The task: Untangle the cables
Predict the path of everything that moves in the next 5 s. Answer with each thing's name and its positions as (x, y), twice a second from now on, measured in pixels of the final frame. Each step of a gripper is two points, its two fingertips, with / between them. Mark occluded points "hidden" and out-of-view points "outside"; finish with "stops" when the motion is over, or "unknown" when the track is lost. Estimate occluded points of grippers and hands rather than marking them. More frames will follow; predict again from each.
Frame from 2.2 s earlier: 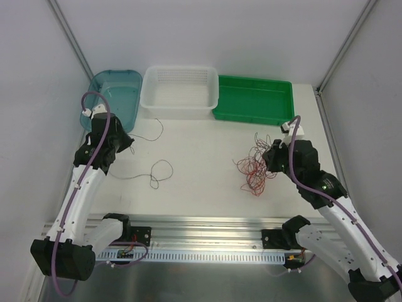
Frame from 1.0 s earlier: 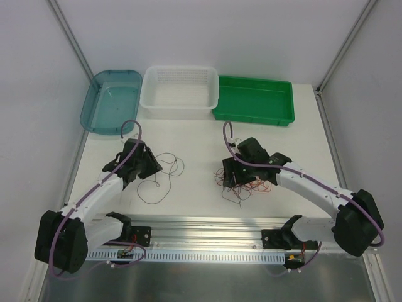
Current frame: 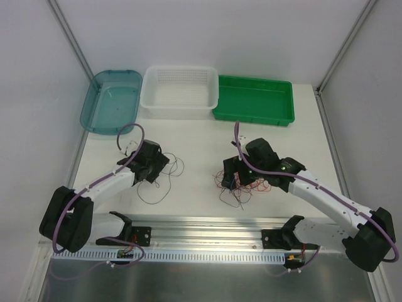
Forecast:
thin black cable: (161, 175) (159, 136) (152, 97) (123, 93) (114, 108) (113, 112) stops
thin orange-red cable: (246, 182) (244, 180) (242, 178) (241, 178) (241, 178) (240, 178) (229, 177) (221, 173) (224, 174) (227, 180) (226, 180)
tangle of red and dark cables: (240, 185) (239, 185) (237, 184) (237, 184) (237, 184) (237, 184) (228, 182) (222, 178) (225, 177) (228, 181) (228, 183)
robot's left gripper: (158, 173)/(167, 161) (163, 164)/(163, 163) (144, 86)/(144, 86) (112, 80)/(113, 79) (102, 100)/(114, 87) (149, 119)/(168, 112) (179, 179)/(198, 179) (178, 177)/(196, 175) (176, 180)/(194, 177) (194, 164)/(212, 163) (212, 158)/(222, 162)
robot's right gripper: (222, 184)/(239, 177) (225, 187)/(242, 180) (231, 189)/(248, 180) (233, 190)/(251, 181) (237, 186)/(256, 180) (244, 177)/(262, 176) (236, 179)/(238, 179) (219, 154)/(219, 154) (237, 181)/(237, 181) (235, 179)/(235, 179) (234, 179)/(234, 179)

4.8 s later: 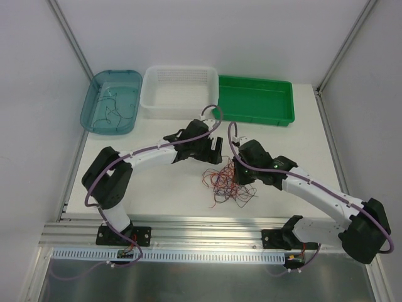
thin orange-red cable: (227, 180) (226, 179) (228, 174) (219, 171) (206, 168) (193, 166) (202, 164) (216, 161) (231, 159) (239, 160) (229, 166)
tangle of red and dark cables: (228, 182) (228, 182) (227, 176) (217, 172) (205, 170) (192, 167) (198, 166) (209, 166) (221, 166) (220, 168) (211, 169)
robot's left gripper: (206, 156)/(222, 161) (217, 164)/(225, 169) (195, 153)/(196, 153) (115, 132)/(115, 131) (134, 141)/(135, 140) (149, 151)/(150, 150) (152, 155)/(152, 155) (143, 154)/(144, 154) (127, 155)/(128, 155) (124, 160)/(124, 159) (128, 166)/(128, 166)
robot's right gripper: (234, 180)/(234, 180) (233, 179)/(233, 179) (242, 175)/(242, 175) (281, 161)/(281, 161) (258, 166)/(271, 167) (200, 161)/(212, 156) (165, 169)/(175, 167) (185, 168)/(185, 168) (236, 150)/(236, 150) (260, 151)/(263, 150) (244, 162)/(252, 160)

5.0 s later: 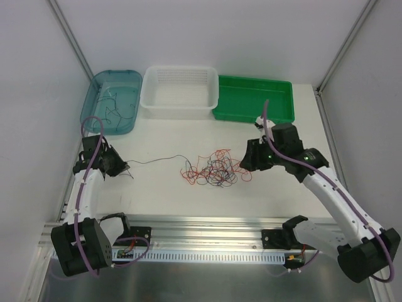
thin orange-red cable: (229, 166) (229, 166) (258, 144) (288, 121) (299, 115) (268, 139) (236, 163) (233, 164) (236, 164) (267, 126) (244, 134)
robot's left gripper: (128, 166)/(128, 166) (159, 170)/(161, 170) (164, 174)/(166, 173) (163, 174)/(166, 173) (162, 175)/(169, 173) (166, 164)/(182, 160) (174, 164)/(190, 163) (163, 151)/(181, 152) (155, 155)/(175, 157) (153, 153)/(174, 156) (169, 153)/(185, 159)
robot's right gripper: (242, 164)/(251, 162) (244, 168)/(256, 170) (262, 161)/(262, 161) (309, 102)/(309, 102) (317, 69)/(317, 69) (251, 143)/(251, 143) (249, 154)/(257, 154) (248, 173)/(257, 174) (249, 171)/(249, 171) (269, 121)/(269, 121) (248, 128)/(248, 128)

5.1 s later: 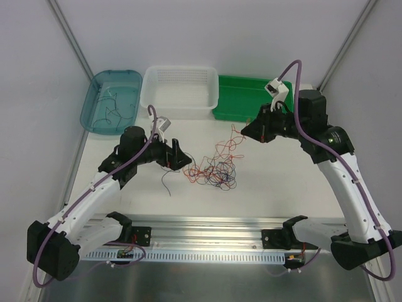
thin orange-red cable: (231, 143) (218, 149) (215, 148) (214, 138) (218, 127) (235, 129) (251, 93) (256, 92) (258, 98) (259, 102) (262, 104)
robot's left gripper: (177, 152)/(192, 159) (195, 146)/(207, 154) (208, 149)/(216, 152) (193, 130)/(194, 130) (180, 111)/(180, 111) (173, 130)/(187, 134) (166, 142)/(185, 147) (167, 148)/(185, 152) (168, 150)/(187, 153) (171, 151)/(189, 154) (185, 159)/(202, 165)
robot's right gripper: (242, 131)/(242, 131) (220, 146)/(220, 146) (212, 147)/(212, 147) (236, 133)/(236, 133) (257, 113)/(257, 113) (258, 92)/(258, 92) (270, 47)/(270, 47) (285, 25)/(285, 25) (270, 79)/(270, 79) (258, 94)/(270, 98) (239, 126)/(255, 129)

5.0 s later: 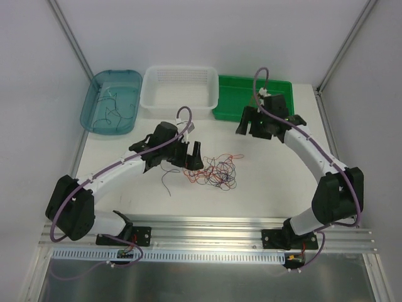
tangle of red and dark cables: (210, 172) (210, 172) (210, 173) (207, 171) (212, 165) (236, 169) (258, 178) (253, 181) (229, 178) (209, 179) (211, 181)
robot's left gripper: (186, 160)/(203, 166) (187, 172)/(207, 170) (192, 178)/(204, 174) (190, 180)/(191, 180) (177, 168)/(180, 168) (164, 169)/(184, 167) (221, 156)/(236, 170) (245, 158)/(255, 166) (235, 156)/(236, 156) (217, 156)/(217, 156) (215, 159)/(215, 159)
robot's right gripper: (238, 131)/(254, 135) (229, 150)/(243, 155) (232, 156)/(233, 156) (250, 139)/(250, 139) (286, 101)/(286, 101) (270, 96)/(270, 96) (250, 97)/(250, 97) (245, 104)/(245, 104) (244, 128)/(255, 129) (234, 163)/(246, 163) (219, 174)/(229, 169)

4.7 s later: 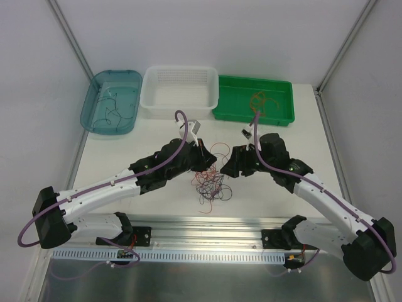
tangle of red and dark cables: (211, 181) (211, 181) (208, 182) (207, 182) (218, 156) (212, 152) (203, 160) (199, 162) (200, 163) (216, 168) (211, 170)
robot's left gripper: (216, 158)/(216, 158) (214, 160)/(215, 160) (212, 159)/(212, 159) (199, 154)/(199, 154) (135, 114)/(136, 114) (91, 117)/(92, 117) (151, 145)/(151, 145) (152, 146)/(153, 146) (138, 144)/(139, 144) (89, 138)/(90, 137) (95, 148)/(95, 148)
robot's right gripper: (221, 170)/(232, 167) (214, 179)/(223, 173) (209, 183)/(215, 176) (213, 176)/(213, 176) (260, 165)/(260, 165) (285, 161)/(285, 161) (247, 162)/(260, 163) (204, 158)/(216, 157) (220, 163)/(220, 163) (298, 149)/(298, 149) (305, 134)/(305, 134)

